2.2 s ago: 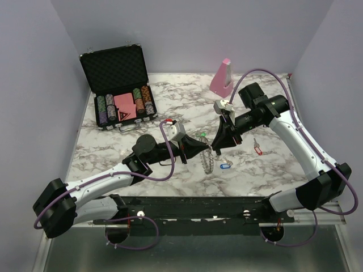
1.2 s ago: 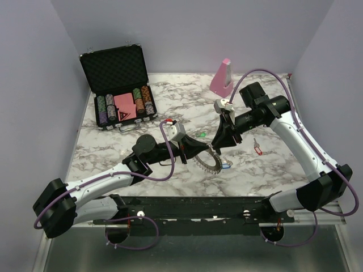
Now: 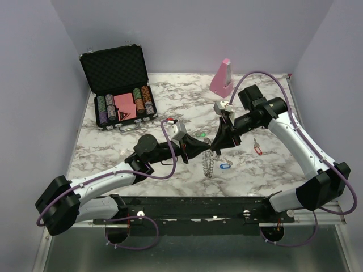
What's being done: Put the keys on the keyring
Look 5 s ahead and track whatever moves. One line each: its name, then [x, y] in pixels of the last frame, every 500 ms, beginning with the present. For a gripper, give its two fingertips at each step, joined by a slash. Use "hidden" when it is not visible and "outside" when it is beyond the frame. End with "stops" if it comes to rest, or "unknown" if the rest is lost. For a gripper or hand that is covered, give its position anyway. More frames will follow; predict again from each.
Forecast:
robot's left gripper: [210, 145]/[210, 145] [211, 145]/[211, 145] [208, 143]/[211, 151] [203, 134]/[207, 149] [212, 145]/[213, 150] [210, 147]/[212, 151] [212, 149]/[212, 149] [212, 149]/[212, 149] [207, 152]/[207, 152] stops

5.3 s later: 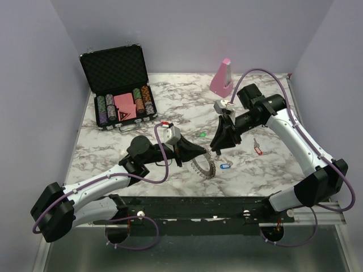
robot's left gripper: [206, 150]/[206, 150] [207, 149]/[207, 149] [207, 147]/[207, 147] [207, 146]/[207, 146] [208, 145]/[208, 145] [208, 143]/[208, 143] [208, 146]/[208, 146] [209, 150]/[209, 150] [210, 149]/[210, 149] [210, 148]/[210, 148] [201, 142]/[202, 152]

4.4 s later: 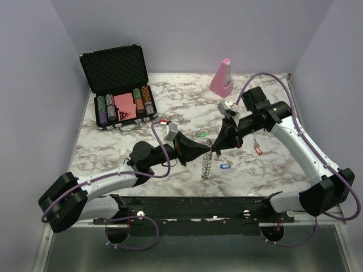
large metal keyring disc with wire loops: [207, 159] [208, 159] [210, 161] [210, 161] [210, 159] [204, 167] [206, 163] [204, 163] [206, 163] [206, 163] [205, 159]
robot's left gripper: [210, 148]/[210, 148] [199, 141]/[201, 150] [205, 140]/[206, 150] [212, 148]/[212, 151] [212, 151]/[212, 151] [207, 153]/[207, 153] [210, 151]/[210, 151] [208, 152]/[208, 152] [208, 152]/[208, 152] [209, 149]/[209, 149] [208, 146]/[208, 146]
robot's right gripper: [211, 149]/[211, 149] [213, 150]/[213, 150] [214, 151]/[214, 151] [214, 151]/[214, 151] [215, 153]/[213, 149] [216, 160]/[213, 153] [216, 159]/[213, 153] [216, 156]/[213, 150] [214, 154]/[212, 150] stops

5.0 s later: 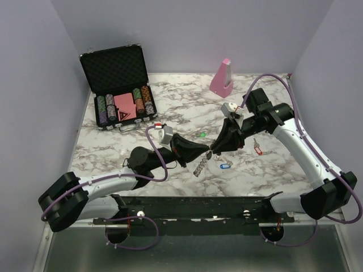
large metal keyring disc with wire loops: [205, 159] [205, 158] [207, 156] [210, 153] [230, 130] [261, 109] [259, 114] stops
robot's left gripper: [208, 146]/[208, 146] [208, 145]/[208, 145] [208, 145]/[208, 145] [192, 134]/[199, 147] [162, 130]/[176, 143] [153, 139]/[168, 154] [147, 136]/[163, 150] [138, 116]/[154, 120] [127, 115]/[145, 123] [127, 122]/[145, 129] [126, 126]/[144, 133]
robot's right gripper: [212, 152]/[211, 149] [211, 150]/[210, 147] [209, 146]/[209, 146] [215, 141]/[215, 141] [241, 120]/[241, 120] [259, 99]/[259, 99] [250, 101]/[256, 98] [256, 108]/[272, 101] [268, 92]/[285, 93] [272, 90]/[290, 93] [273, 91]/[290, 95]

